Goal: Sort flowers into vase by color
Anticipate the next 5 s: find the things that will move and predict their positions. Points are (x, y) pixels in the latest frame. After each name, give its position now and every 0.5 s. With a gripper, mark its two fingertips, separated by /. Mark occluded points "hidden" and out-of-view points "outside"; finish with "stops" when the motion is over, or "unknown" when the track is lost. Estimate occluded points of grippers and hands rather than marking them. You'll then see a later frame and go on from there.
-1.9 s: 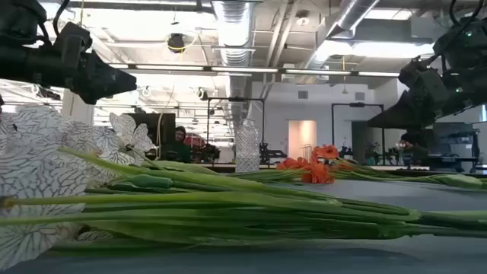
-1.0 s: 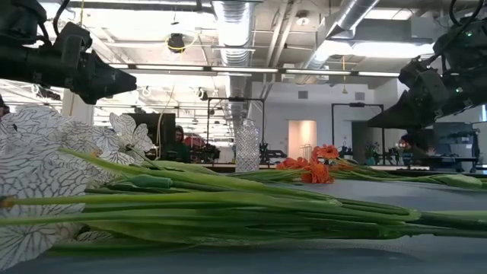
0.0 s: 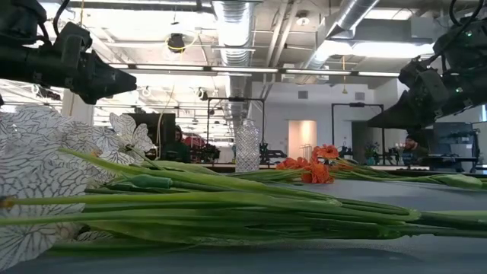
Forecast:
orange flower bunch: (352, 167) (352, 167) (352, 167) (352, 167) (352, 167) (352, 167) (351, 163) (344, 148) (302, 74) (254, 16) (215, 18)
robot's left gripper: (136, 88)/(135, 82) (136, 88)/(135, 82) (136, 87)/(136, 74) (147, 56)/(143, 41) (178, 78)/(176, 71) (179, 77)/(178, 69) (179, 77)/(178, 69) (179, 77)/(178, 69) (179, 78)/(178, 71) (165, 100)/(163, 95) (155, 72)/(152, 66)
robot's right gripper: (369, 127)/(369, 128) (369, 127)/(369, 128) (363, 109)/(362, 110) (362, 88)/(363, 89) (379, 134)/(385, 135) (382, 166)/(387, 165) (386, 185)/(392, 183) (381, 159)/(381, 158) (296, 85)/(297, 85) (252, 35)/(253, 36) (205, 32)/(205, 33)

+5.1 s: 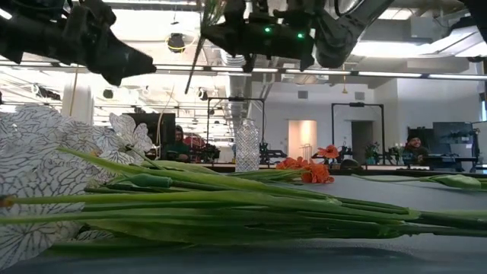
orange flower bunch: (208, 20) (189, 18) (188, 18) (184, 18) (176, 17) (168, 16) (164, 16) (168, 19) (168, 21) (167, 19) (161, 22)
robot's left gripper: (156, 68)/(152, 61) (164, 56)/(160, 46) (186, 47)/(184, 36) (192, 42)/(191, 39) (184, 40)/(184, 40) (170, 38)/(170, 38) (172, 35)/(172, 35) (177, 45)/(177, 45) (178, 45)/(178, 45) (171, 39)/(171, 39) (130, 69)/(133, 61)
robot's right gripper: (200, 31)/(201, 32) (185, 21)/(185, 23) (182, 24)/(183, 25) (181, 25)/(182, 28) (184, 36)/(191, 49) (191, 43)/(198, 60) (179, 25)/(186, 44) (167, 16)/(176, 33) (152, 17)/(164, 33) (156, 20)/(156, 21) (158, 26)/(158, 26)

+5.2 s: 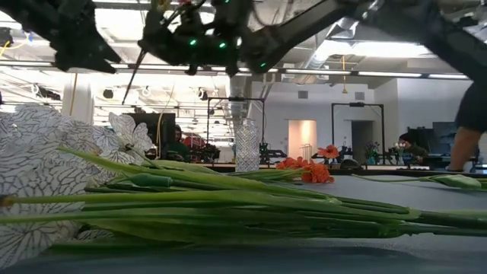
orange flower bunch: (155, 27) (158, 41) (156, 41) (156, 49) (157, 52) (155, 70) stops
robot's left gripper: (115, 71)/(120, 62) (101, 55)/(107, 46) (99, 57)/(106, 48) (99, 58)/(106, 50) (98, 59)/(105, 51) (98, 59)/(105, 51) (98, 59)/(105, 51) (98, 59)/(105, 50) (98, 60)/(104, 51) (118, 67)/(119, 56) (133, 87)/(120, 70)
robot's right gripper: (141, 43)/(141, 44) (143, 66)/(143, 66) (136, 62)/(137, 62) (136, 79)/(137, 80) (133, 78)/(136, 80) (129, 84)/(139, 93) (148, 82)/(158, 91) (184, 92)/(189, 99) (211, 65)/(216, 71) (271, 33)/(273, 44) (318, 30)/(317, 47)

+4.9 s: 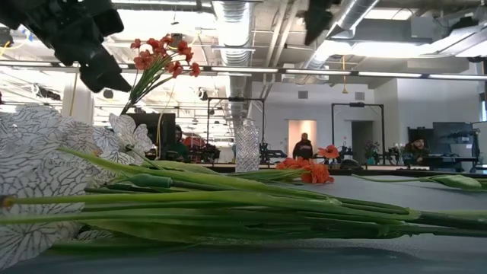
orange flower bunch: (288, 170) (288, 170) (288, 170) (285, 167) (254, 136) (190, 66) (140, 12) (148, 15) (152, 16) (159, 19) (166, 23)
robot's left gripper: (130, 88)/(120, 73) (172, 113)/(165, 109) (205, 169)/(209, 174) (203, 190)/(203, 190) (198, 89)/(198, 89) outside (152, 2)/(152, 2) (158, 3)/(158, 3) (165, 11)/(165, 11) (169, 11)/(169, 11) (171, 25)/(169, 21)
robot's right gripper: (310, 30)/(310, 46) (352, 60)/(348, 76) (337, 87)/(335, 96) (321, 82)/(320, 89) (323, 53)/(317, 69) (214, 3)/(213, 24) (132, 1)/(139, 28) (127, 25)/(138, 48) (132, 15)/(143, 37) (134, 31)/(140, 40) (138, 59)/(139, 60)

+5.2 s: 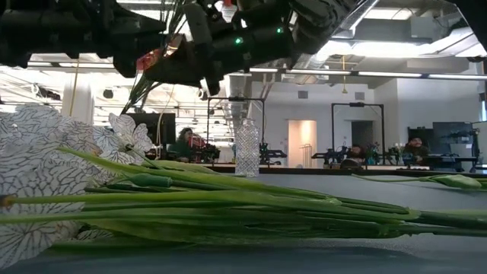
orange flower bunch: (169, 24) (167, 27) (166, 29) (165, 30) (164, 29) (146, 23) (114, 18) (104, 29) (110, 37) (116, 46) (117, 57)
robot's left gripper: (170, 39)/(166, 29) (171, 64)/(165, 45) (170, 67)/(161, 44) (181, 60)/(171, 37) (175, 54)/(174, 53) (157, 17)/(157, 17) (120, 45)/(120, 45) (109, 63)/(109, 63) (115, 75)/(115, 75) (121, 84)/(121, 84) (124, 94)/(124, 94)
robot's right gripper: (148, 74)/(148, 75) (147, 75)/(148, 76) (147, 77)/(148, 78) (150, 84)/(150, 85) (148, 82)/(149, 84) (165, 87)/(173, 97) (179, 109)/(185, 117) (176, 107)/(183, 114) (173, 102)/(181, 111) stops

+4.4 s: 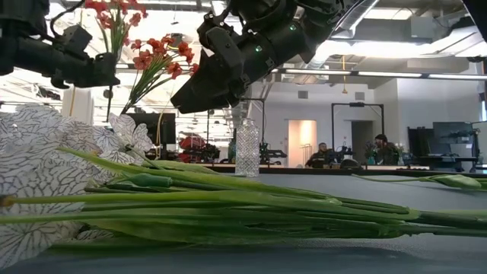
orange flower bunch: (156, 72) (154, 71) (152, 70) (151, 69) (150, 69) (142, 66) (131, 63) (128, 62) (125, 61) stops
orange flower bunch: (116, 44) (117, 55) (119, 65) (120, 76) (124, 78) (116, 76) (108, 74) (108, 72) (108, 69) stops
robot's left gripper: (120, 82)/(120, 82) (124, 92)/(124, 92) (121, 111)/(121, 111) (117, 116)/(120, 115) (116, 125)/(122, 124) (122, 129)/(127, 127) (111, 133)/(117, 129) (105, 127)/(112, 126) (103, 126)/(114, 126) (99, 125)/(113, 124) (98, 127)/(112, 125)
robot's right gripper: (173, 102)/(181, 111) (173, 102)/(181, 111) (169, 96)/(178, 106) (168, 94)/(176, 104) (168, 94)/(177, 105) (168, 94)/(177, 105) (171, 99)/(180, 109) (172, 101)/(181, 112) (167, 89)/(177, 103) (152, 7)/(162, 24) (86, 10)/(104, 27)

